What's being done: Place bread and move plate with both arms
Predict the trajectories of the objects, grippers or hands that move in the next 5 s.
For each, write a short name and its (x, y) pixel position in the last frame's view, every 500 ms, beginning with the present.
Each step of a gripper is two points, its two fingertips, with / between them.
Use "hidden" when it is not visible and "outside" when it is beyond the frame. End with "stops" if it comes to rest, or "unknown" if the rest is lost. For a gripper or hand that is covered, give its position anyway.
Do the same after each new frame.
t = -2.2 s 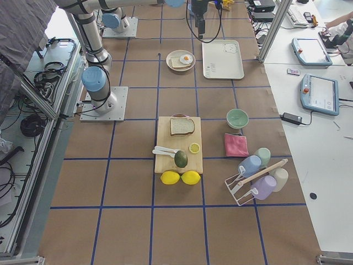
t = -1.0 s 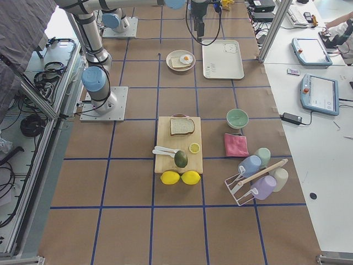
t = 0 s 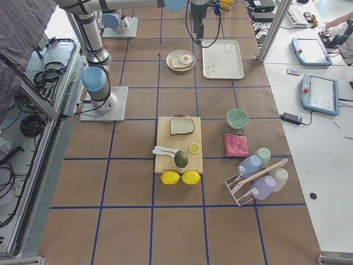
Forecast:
robot's right gripper: (196, 33)/(199, 44) (196, 33)/(198, 43) (196, 36)/(198, 46) (194, 71)/(193, 82) (185, 106)/(183, 116) (183, 113)/(183, 124) (182, 116)/(182, 126) (181, 117)/(181, 127) (180, 121)/(180, 128) (179, 124)/(179, 128) (179, 124)/(179, 125)

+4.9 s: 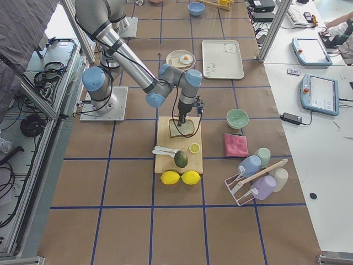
top bread slice: (181, 128) (186, 114) (189, 99) (187, 71) (185, 55) (183, 56) (182, 57) stops
robot's right gripper: (179, 125)/(179, 126) (180, 119)/(180, 120) (188, 97)/(188, 98) (187, 62)/(187, 63) (181, 52)/(181, 52) (180, 52)/(180, 53) (179, 55)/(179, 55) (178, 56)/(178, 56) (179, 57)/(179, 57) (181, 54)/(179, 58) (181, 51)/(178, 56)

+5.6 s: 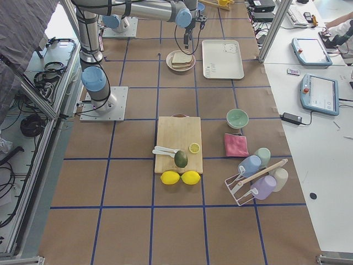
top bread slice: (182, 58) (182, 58) (182, 58) (183, 58) (185, 56) (188, 55) (200, 47) (211, 46) (221, 49) (221, 50) (222, 52)
round cream plate: (181, 61) (181, 61) (181, 61) (182, 60) (184, 59) (187, 58) (198, 50) (209, 49) (219, 52) (219, 53) (220, 55)
bottom bread slice: (180, 62) (180, 62) (180, 62) (181, 62) (183, 61) (186, 59) (198, 51) (209, 51) (219, 53) (219, 55) (219, 56)
robot's left gripper: outside/(191, 5) (187, 18)/(191, 24) (181, 38)/(185, 44) (178, 48)/(180, 52) (179, 52)/(179, 52) (183, 49)/(183, 50) (193, 42)/(193, 42) (207, 41)/(207, 41) (214, 44)/(214, 44) (214, 46)/(214, 46) (213, 40)/(216, 42)
robot's right gripper: (189, 41)/(186, 49) (200, 35)/(200, 44) (200, 33)/(206, 44) (194, 28)/(200, 38) stops

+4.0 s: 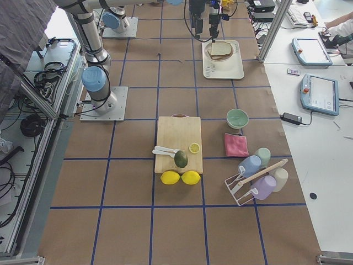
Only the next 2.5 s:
robot's left gripper: (214, 44)/(214, 44) (214, 46)/(214, 46) (213, 41)/(216, 43) (204, 22)/(208, 26) (189, 3)/(192, 8) outside

